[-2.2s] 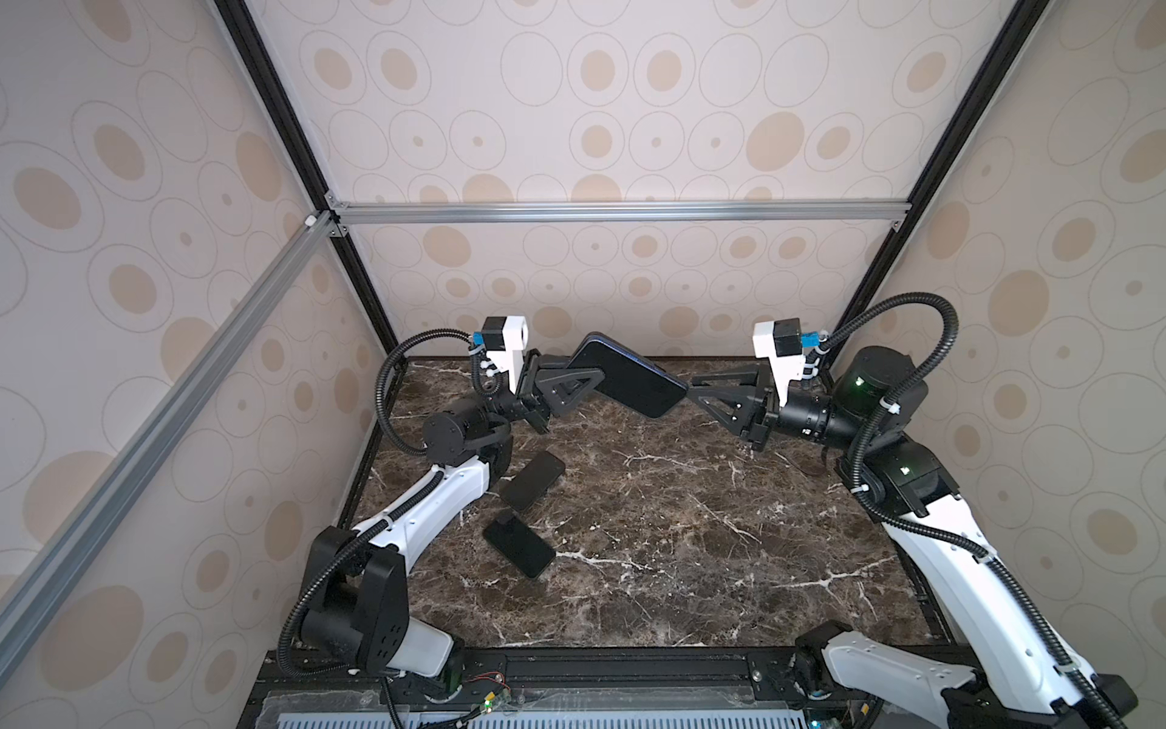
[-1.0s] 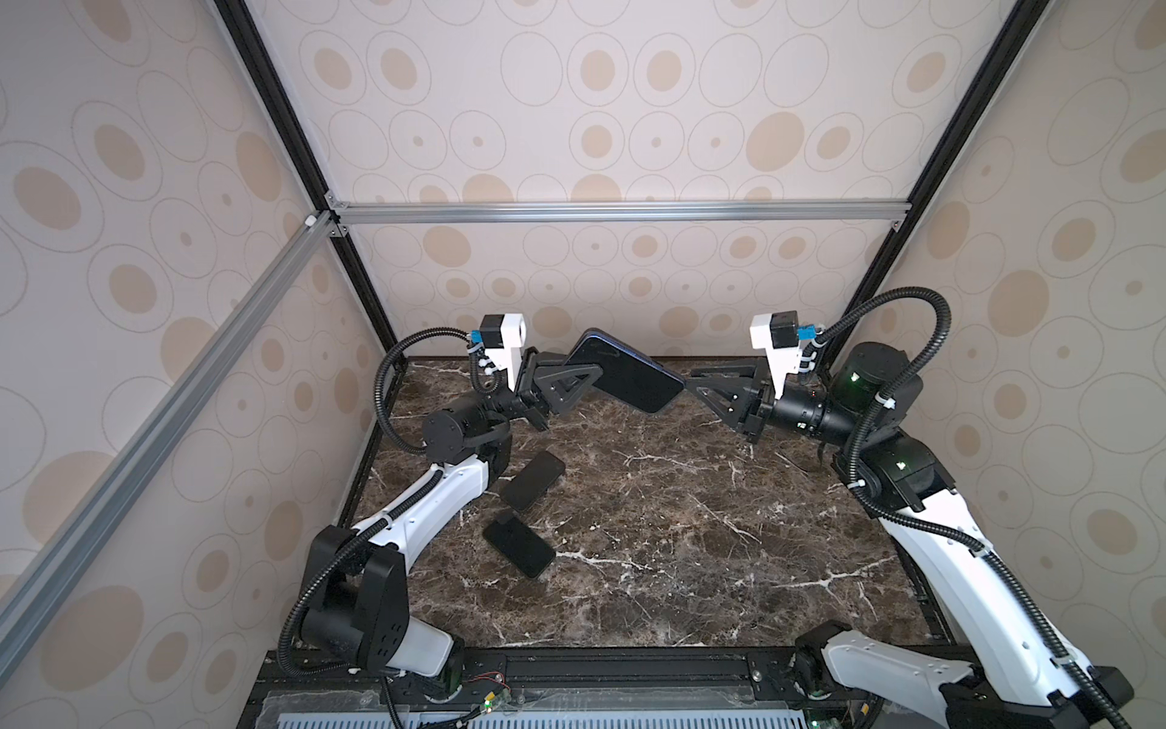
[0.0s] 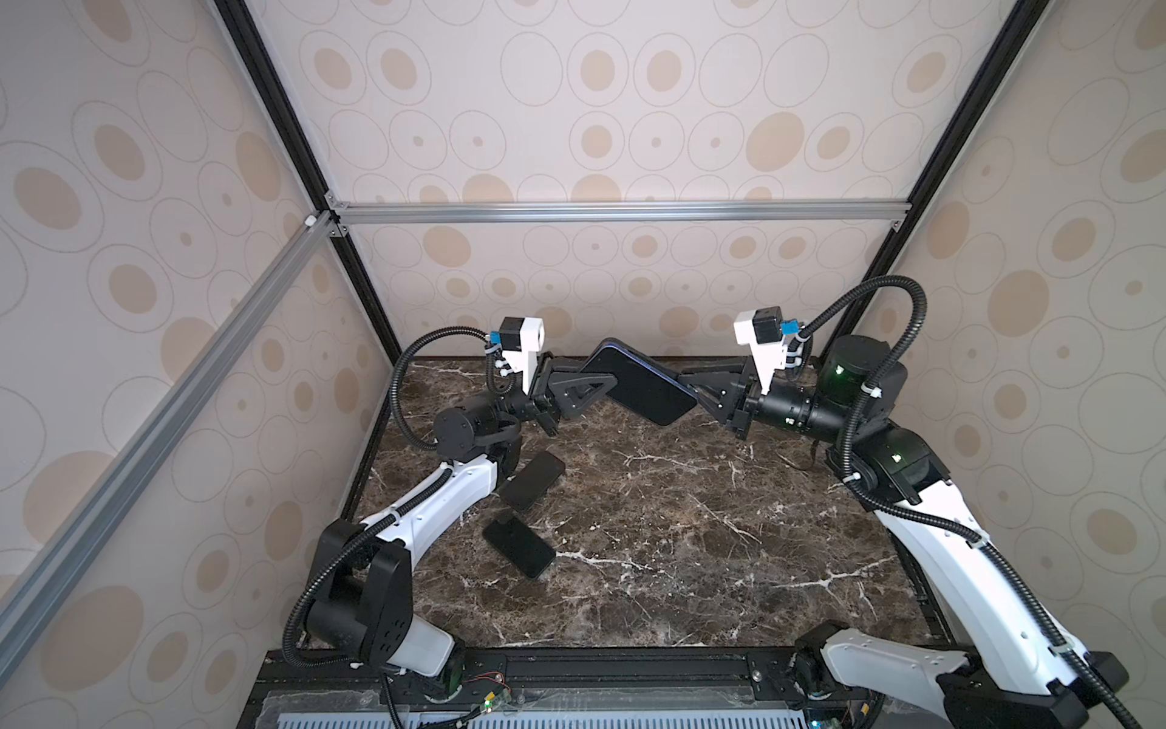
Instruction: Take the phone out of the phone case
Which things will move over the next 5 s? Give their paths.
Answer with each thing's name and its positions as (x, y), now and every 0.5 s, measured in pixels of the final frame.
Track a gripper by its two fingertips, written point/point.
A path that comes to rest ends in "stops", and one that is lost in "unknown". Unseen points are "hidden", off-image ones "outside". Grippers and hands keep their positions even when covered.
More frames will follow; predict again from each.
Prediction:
blue-edged smartphone: (639, 381) (634, 393) (632, 400) (632, 402) (631, 401) (630, 401) (628, 404) (633, 411) (636, 416) (640, 421) (645, 423)
black phone case: (639, 383) (633, 394) (630, 402) (630, 404) (630, 403) (628, 403) (626, 406) (629, 413) (632, 416) stops
robot's left gripper: (617, 382)/(616, 386) (612, 391)/(611, 395) (614, 396)/(613, 401) (617, 398)/(616, 403) (616, 397)/(615, 402) (614, 400)/(614, 405) (613, 403)/(612, 408) (618, 405)/(617, 409) (622, 408)/(622, 412) (624, 413)/(623, 417) (627, 416)/(626, 421)
robot's right gripper: (681, 377)/(684, 371) (700, 403)/(705, 390) (685, 432)/(689, 411) (677, 429)/(680, 406) (679, 440)/(684, 418) (680, 440)/(685, 418) (672, 440)/(677, 419) (657, 442)/(659, 421) (648, 436)/(651, 417) (648, 425)/(648, 423) (655, 430)/(656, 427)

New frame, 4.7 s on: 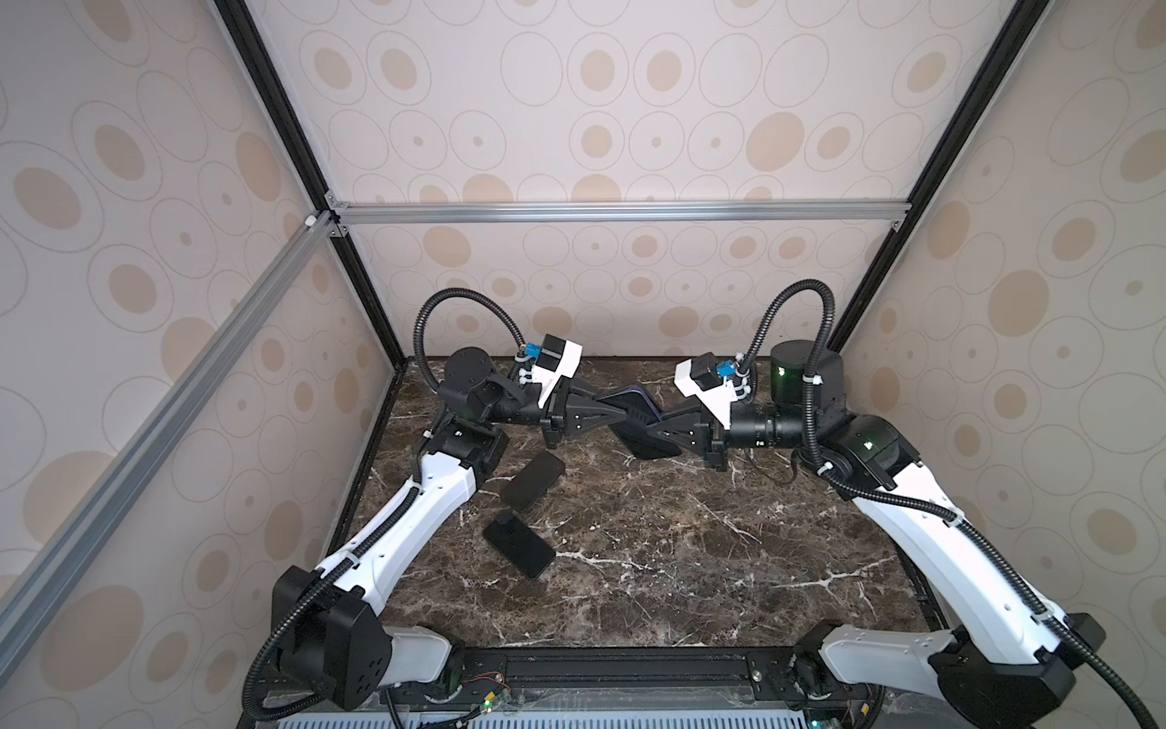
blue-edged smartphone: (641, 423) (647, 423) (657, 426) (693, 444) stops
black phone case: (636, 421) (640, 421) (622, 421) (612, 418) (604, 420) (596, 422) (600, 432) (607, 443) (612, 452) (611, 454) (613, 438)
robot's left gripper: (624, 414)/(623, 418) (628, 417)/(627, 421) (624, 406)/(623, 414) (624, 410)/(624, 414) (615, 386)/(615, 389) (600, 391)/(602, 392) (628, 425)/(629, 425) (623, 427)/(625, 428) (620, 431)/(621, 431) (618, 431)/(620, 431) (610, 411)/(610, 411)
robot's right gripper: (649, 427)/(650, 424) (658, 430)/(658, 427) (668, 431)/(669, 428) (695, 443)/(696, 440) (716, 449)/(718, 447) (703, 450)/(705, 451) (701, 439)/(703, 440) (698, 446)/(700, 447) (696, 442)/(699, 445) (702, 442)/(712, 451) (675, 425)/(694, 425)

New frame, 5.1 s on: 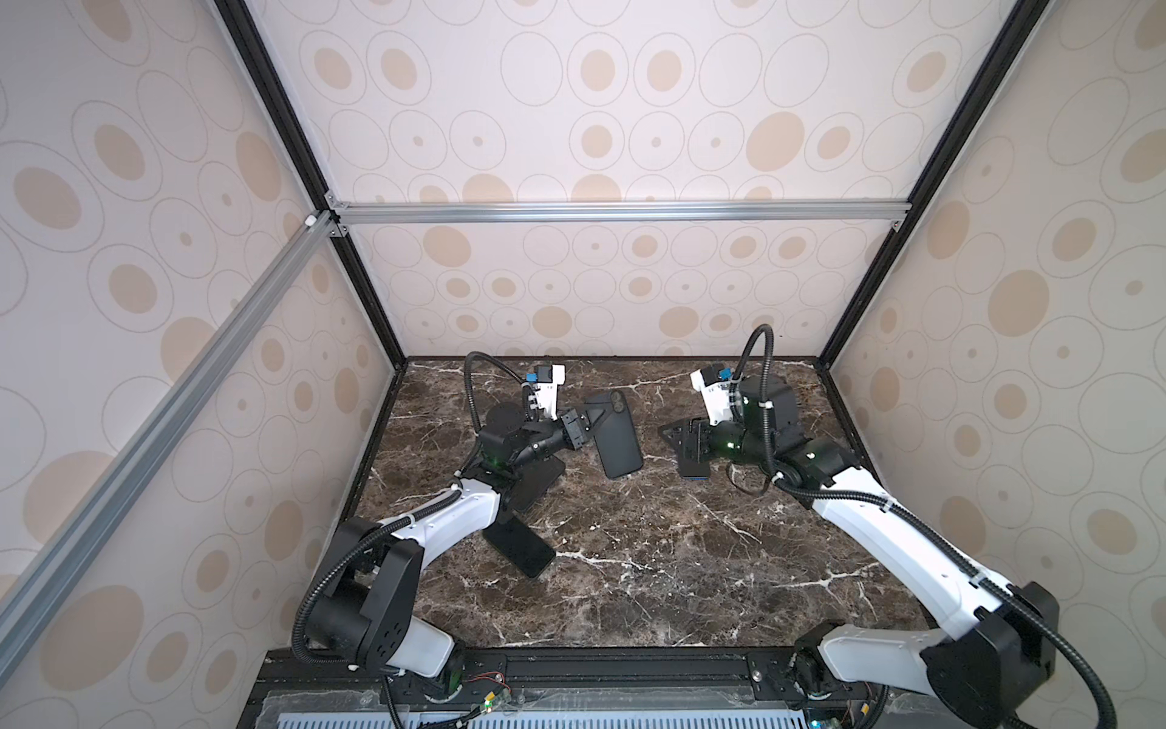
black phone case: (614, 434) (625, 443) (626, 442) (648, 466) (682, 509) (704, 532) stops
robot's left gripper: (612, 410)/(613, 410) (625, 418)/(626, 418) (628, 419)/(629, 418) (626, 415)/(634, 415) (593, 394)/(627, 394) (544, 411)/(582, 402) (531, 408)/(571, 400) (511, 416)/(554, 408) (451, 436)/(491, 415) (393, 469)/(421, 433) (380, 473)/(404, 435)
robot's right gripper: (663, 428)/(681, 425) (643, 440)/(660, 434) (646, 435)/(651, 433) (652, 438)/(652, 438) (714, 503)/(714, 503) (726, 533)/(726, 533) (725, 524)/(725, 524) (715, 516)/(742, 515) (616, 501)/(647, 486) (513, 543)/(542, 514) (503, 555)/(534, 520)

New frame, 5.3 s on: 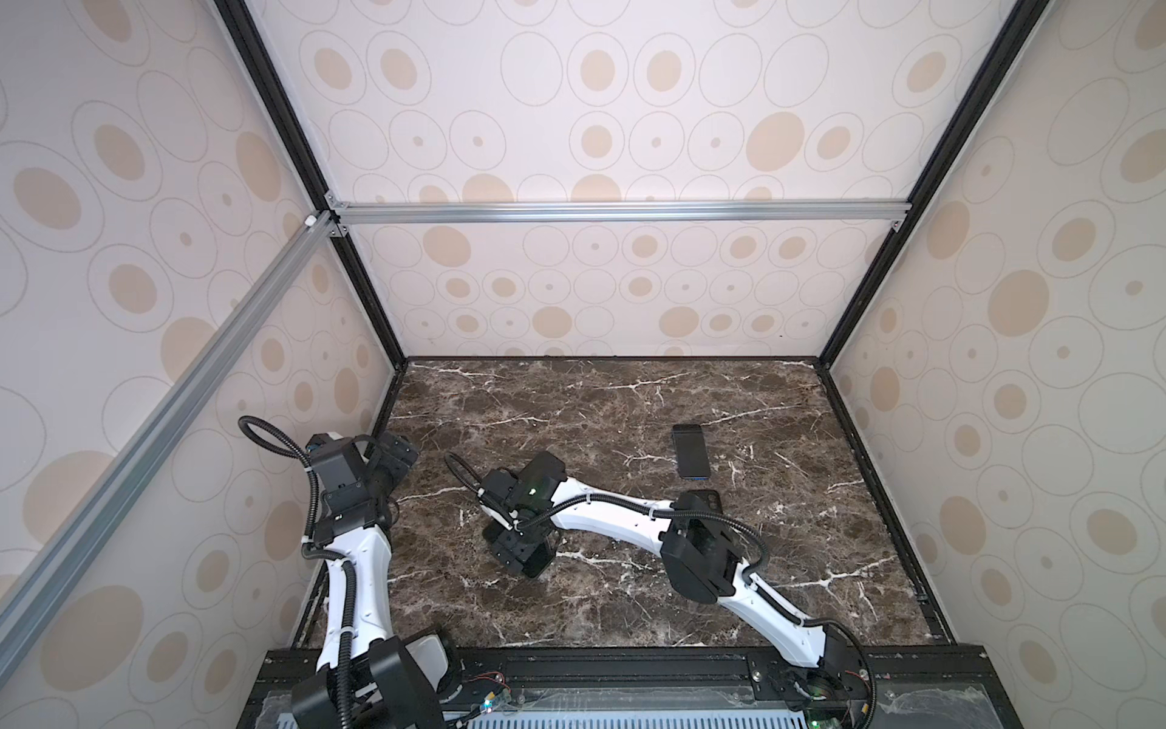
black cased smartphone: (519, 543) (519, 543) (523, 547) (583, 560) (614, 529) (612, 522) (610, 519) (609, 518) (605, 487) (615, 448) (627, 440)
robot's left gripper: (380, 474)/(404, 435) (384, 479)/(408, 441) (380, 481)/(405, 443) (442, 467)/(475, 438) (544, 467)/(572, 451) (581, 503)/(602, 492) (595, 505)/(605, 499) (603, 502)/(604, 501) (595, 469)/(597, 468) (609, 428)/(610, 427) (618, 423)/(619, 423)
robot's right gripper: (508, 562)/(538, 527) (510, 562)/(536, 529) (514, 564)/(537, 535) (572, 572)/(597, 548) (600, 532)/(628, 529) (599, 525)/(626, 524) (597, 522)/(623, 521) (596, 520)/(623, 519) (613, 476)/(646, 470) (641, 443)/(657, 442) (634, 432)/(639, 431)

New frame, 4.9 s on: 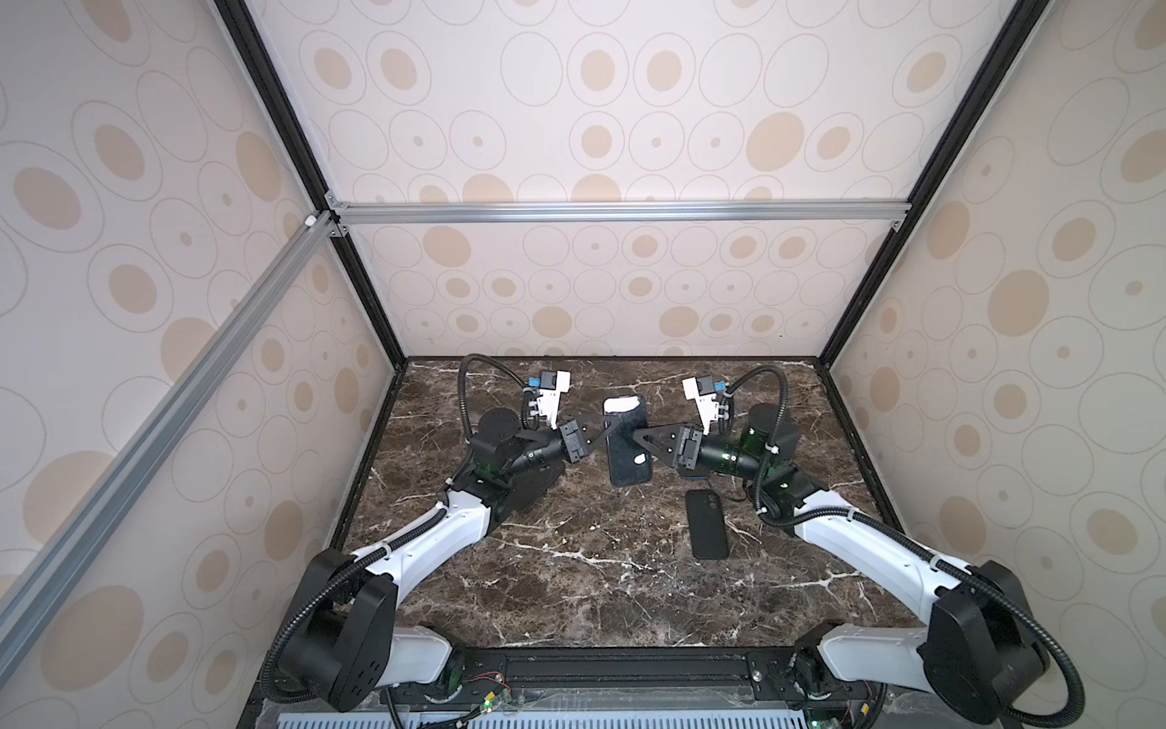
black cased smartphone: (627, 441) (629, 438) (631, 434) (634, 426) (636, 424) (637, 426) (639, 421) (636, 413) (629, 406) (638, 417) (647, 428)
robot's left gripper: (618, 423)/(619, 423) (618, 418)/(619, 418) (617, 417)/(617, 417) (622, 420)/(625, 421) (630, 428)/(631, 429) (633, 429)/(634, 430) (635, 428)/(635, 428) (634, 421)/(635, 422) (625, 412)/(626, 413) (640, 427)/(641, 429) (644, 435)/(645, 437)
robot's right gripper: (636, 434)/(643, 432) (637, 425)/(637, 425) (638, 423)/(638, 423) (645, 408)/(644, 408) (645, 411)/(645, 411) (646, 410)/(645, 410) (647, 410)/(647, 409) (659, 404)/(656, 397) (673, 379)/(676, 372) (668, 368)/(664, 357) (658, 375)/(654, 366)

